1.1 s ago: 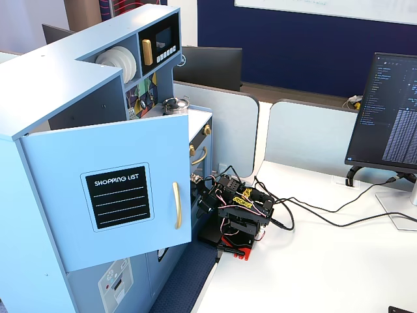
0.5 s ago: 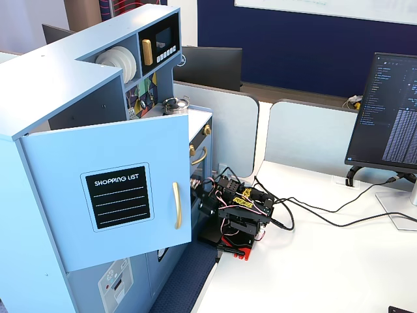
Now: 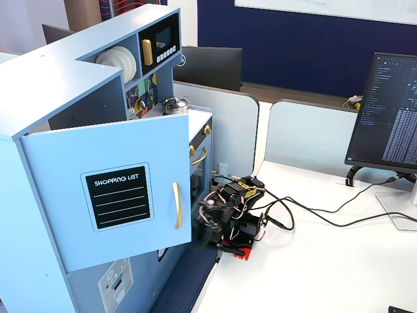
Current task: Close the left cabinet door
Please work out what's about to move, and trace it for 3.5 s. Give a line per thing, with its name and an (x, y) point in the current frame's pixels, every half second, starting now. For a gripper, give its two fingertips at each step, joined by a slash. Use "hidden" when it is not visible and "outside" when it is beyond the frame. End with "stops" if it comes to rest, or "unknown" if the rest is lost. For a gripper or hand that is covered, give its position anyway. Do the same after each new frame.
blue cabinet door with shopping list: (116, 191) (116, 191) (116, 191) (108, 185) (98, 179) (87, 172) stops
black robot gripper: (190, 246)/(198, 250) (189, 258)/(198, 262) (188, 270)/(198, 275) (176, 257)/(184, 262) (161, 237)/(166, 243) (146, 217)/(149, 224) (174, 214)/(175, 219) (196, 216)/(198, 218)

